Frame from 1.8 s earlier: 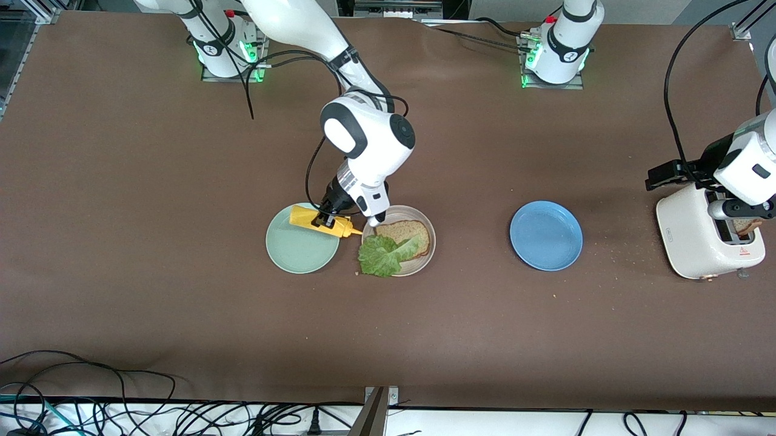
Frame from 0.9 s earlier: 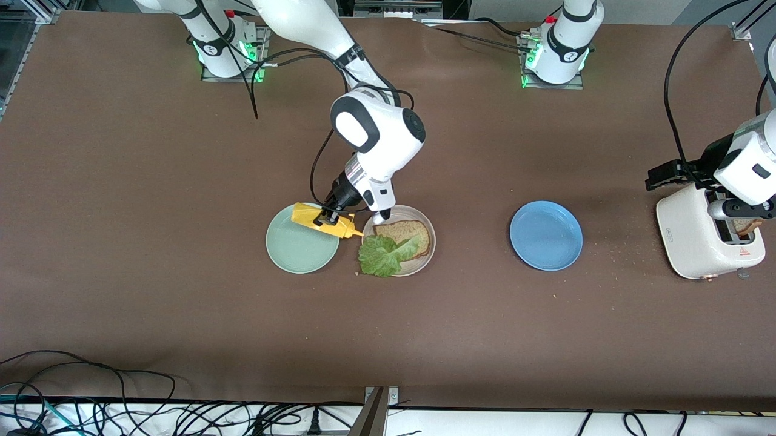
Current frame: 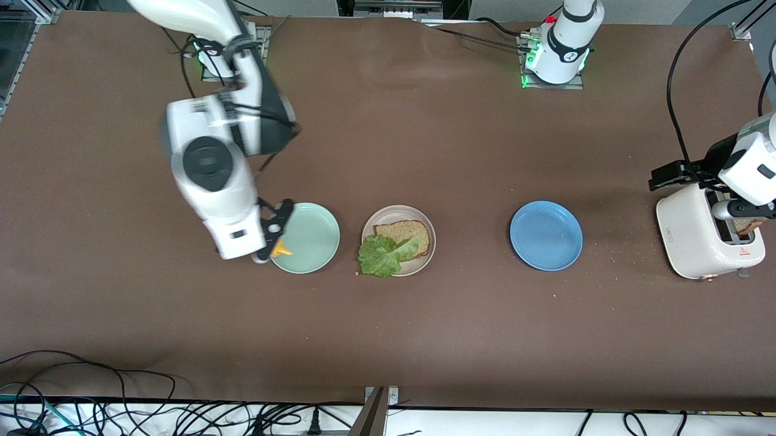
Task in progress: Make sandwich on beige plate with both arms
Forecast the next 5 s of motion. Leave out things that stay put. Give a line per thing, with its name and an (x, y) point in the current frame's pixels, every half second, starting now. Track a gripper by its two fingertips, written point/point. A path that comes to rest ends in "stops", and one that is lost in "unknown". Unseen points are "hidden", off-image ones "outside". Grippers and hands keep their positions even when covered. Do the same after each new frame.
yellow mustard bottle: (251, 240) (200, 251) (190, 239) (177, 227) (181, 219) (185, 217) stops
bread slice: (743, 210) (743, 210) hidden (743, 210) (743, 210) (744, 209) (744, 208) (718, 210) (688, 212) (621, 218) (523, 227)
robot's left gripper: (651, 185)/(697, 184) (691, 189)/(743, 183) (670, 222)/(711, 215) (718, 220)/(763, 212) (755, 212)/outside (734, 218)/(765, 215) (746, 215)/(752, 215) (766, 204)/(771, 204) (742, 205)/(747, 205) (614, 224)/(617, 224) (519, 234)/(521, 234)
robot's right gripper: (243, 238)/(245, 234) (191, 244)/(193, 241) (192, 237)/(192, 234) (185, 227)/(185, 224) (188, 220)/(189, 217) (193, 218)/(193, 215) (193, 217)/(193, 214) (195, 219)/(195, 215) (193, 225)/(194, 210) (184, 226)/(186, 208) (155, 221)/(156, 203)

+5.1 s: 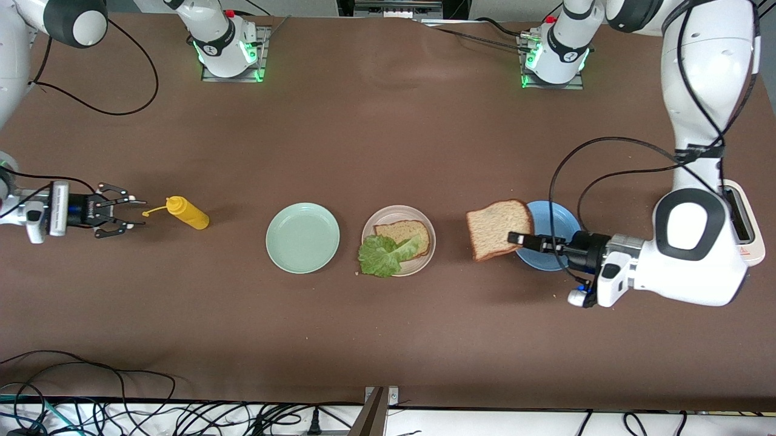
bread slice: (500, 229) (432, 245) (420, 246) (409, 248) (400, 250) (411, 254) (418, 256) (413, 256) (415, 260) stops
robot's left gripper: (509, 235)/(511, 235) (441, 250)/(443, 250) (420, 255)/(421, 255) (406, 252)/(408, 252) (405, 255)/(407, 255) (410, 257)/(423, 260) (420, 266)/(439, 268) (409, 269)/(429, 269) (408, 280)/(428, 278) (409, 294)/(430, 291) (423, 307)/(444, 300)
robot's right gripper: (146, 222)/(147, 203) (85, 215)/(88, 195) (42, 189)/(60, 173) (20, 184)/(64, 175) (41, 176)/(88, 172) (47, 174)/(94, 170) (48, 162)/(95, 160) (46, 156)/(93, 154) (44, 156)/(91, 154) (48, 159)/(95, 158) (40, 158)/(87, 157)

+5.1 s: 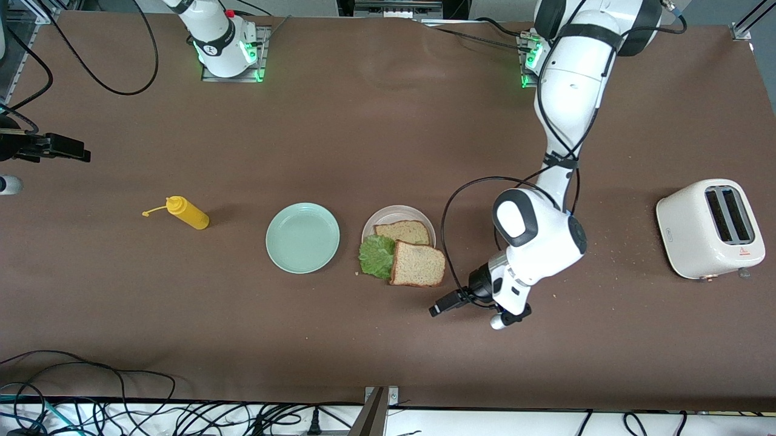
robot's left gripper: (430, 312)/(451, 304) (475, 313)/(501, 303) (528, 302)/(560, 291) (567, 287)/(602, 275) (575, 281)/(611, 269) (589, 271)/(627, 260) (590, 270)/(628, 260) (592, 261)/(632, 255) (621, 241)/(663, 238) (637, 220)/(681, 220) (656, 197)/(703, 207)

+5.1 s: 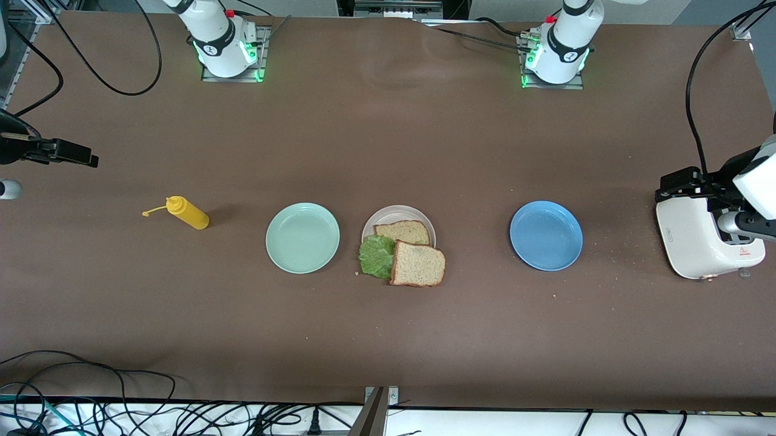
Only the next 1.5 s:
robot's left gripper: (658, 196)/(705, 206) (686, 199)/(736, 205) (671, 187)/(721, 196) (658, 175)/(708, 186)

